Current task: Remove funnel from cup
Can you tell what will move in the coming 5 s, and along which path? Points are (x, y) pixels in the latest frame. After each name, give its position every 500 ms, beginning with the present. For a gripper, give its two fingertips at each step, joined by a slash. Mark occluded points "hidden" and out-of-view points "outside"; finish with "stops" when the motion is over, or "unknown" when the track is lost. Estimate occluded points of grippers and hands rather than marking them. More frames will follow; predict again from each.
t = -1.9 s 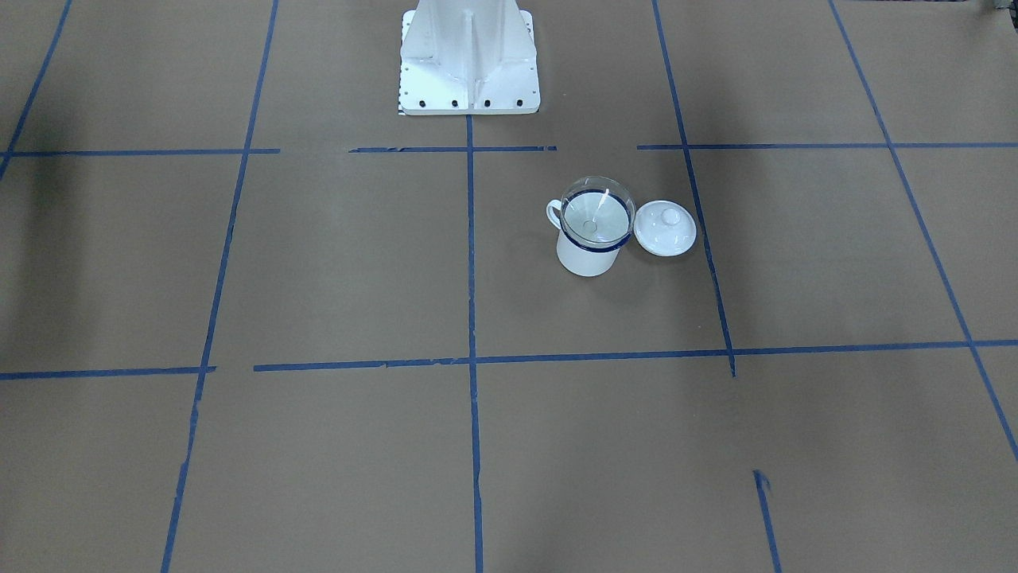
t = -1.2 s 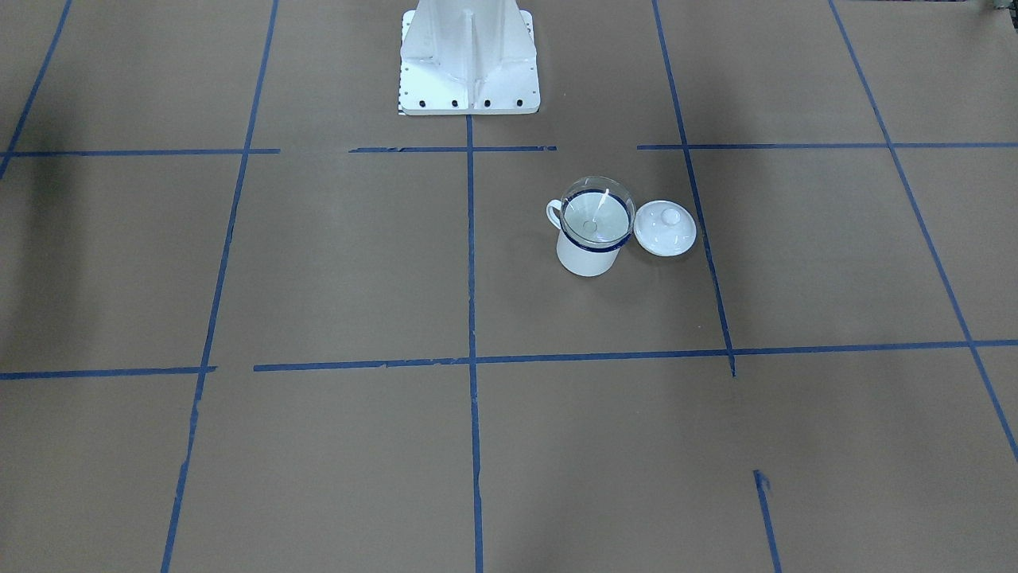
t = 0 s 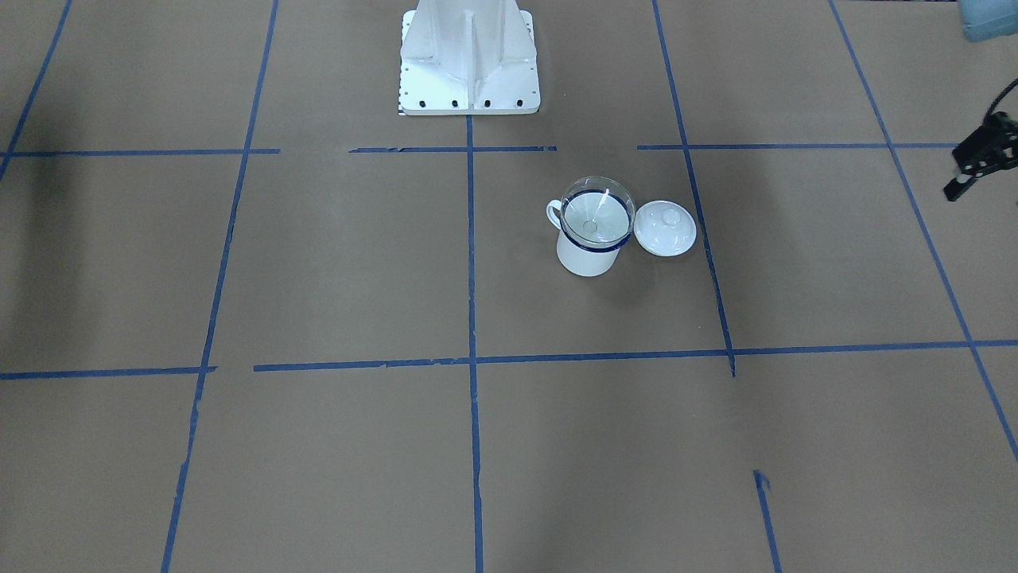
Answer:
clear plastic funnel: (596, 215) (596, 215) (596, 215) (596, 215) (596, 213) (596, 212) (610, 248) (628, 299) (646, 356) (660, 434) (666, 469)
robot's left gripper: (962, 219)/(896, 210) (728, 221)/(666, 223) (608, 218)/(552, 228) (586, 216)/(542, 223) (574, 218)/(552, 222) (562, 215)/(560, 215) (581, 178)/(579, 179) (616, 250)/(614, 252) (652, 410)/(652, 412) (668, 477)/(668, 479) (668, 474)/(667, 484)

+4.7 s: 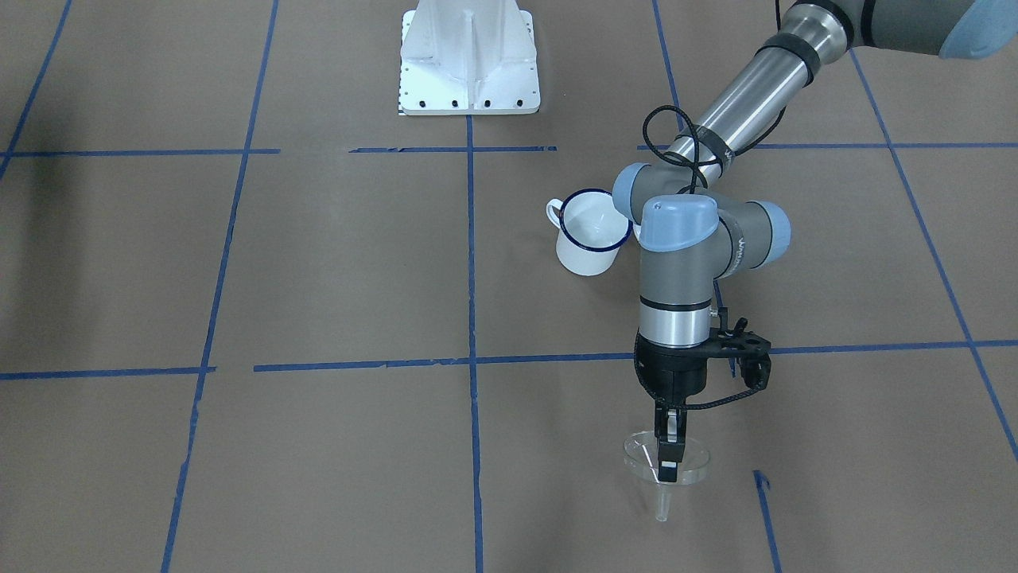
clear plastic funnel: (666, 468) (666, 471) (666, 473) (667, 475) (670, 476) (673, 477) (677, 477) (683, 480) (688, 482) stops
robot's left gripper: (668, 479)/(668, 481) (668, 468)/(666, 485) (688, 386)/(658, 413) (734, 273)/(675, 273) (748, 228)/(693, 226) (716, 221)/(664, 224) (695, 217)/(651, 220) (685, 222)/(651, 225) (680, 227)/(648, 229) (682, 225)/(651, 227) (681, 225)/(656, 227)

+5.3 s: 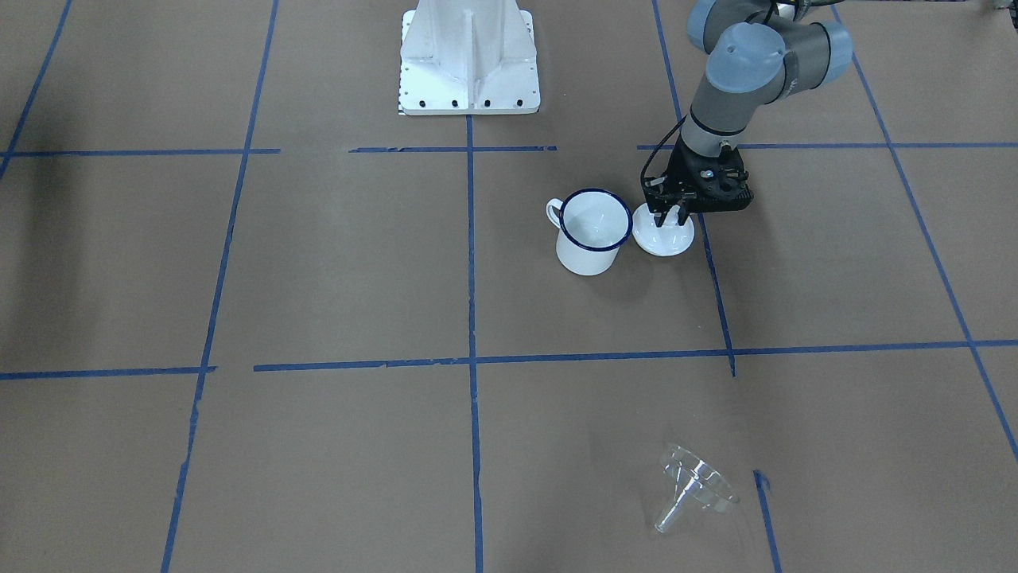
white round lid: (663, 228) (658, 214) (652, 200) (636, 200) (610, 214) (603, 216) stops
robot's left gripper: (678, 225)/(659, 226) (691, 191)/(670, 193) (671, 183)/(649, 185) (633, 207)/(610, 210) (622, 208)/(601, 210) (616, 206)/(595, 208) (613, 208)/(592, 211) (612, 214)/(590, 216) (613, 213)/(589, 216) (640, 199)/(585, 203) (799, 214)/(735, 205)

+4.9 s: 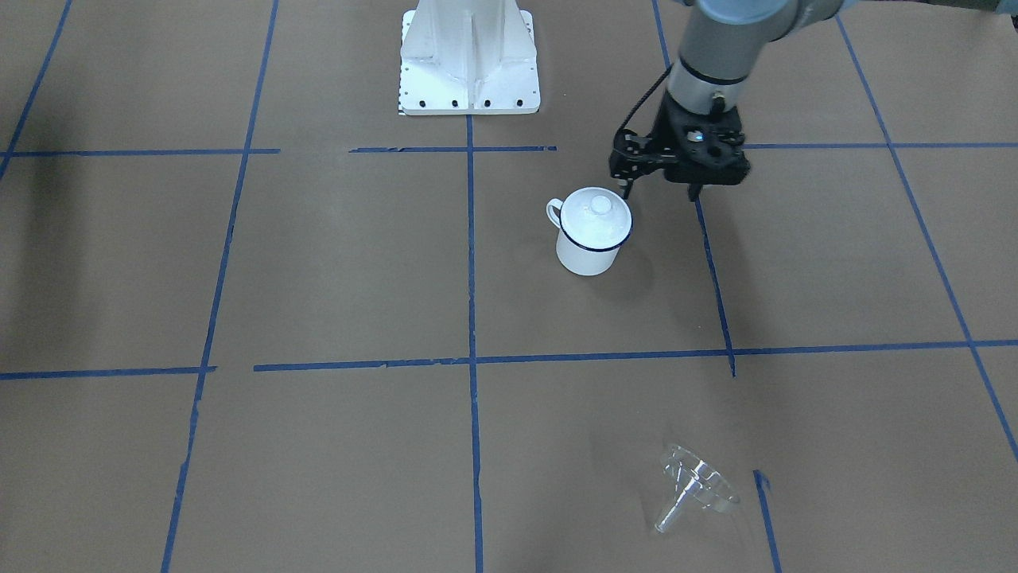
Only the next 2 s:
robot's left gripper: (733, 208)/(670, 202) (961, 210)/(895, 208) outside/(999, 185) outside outside

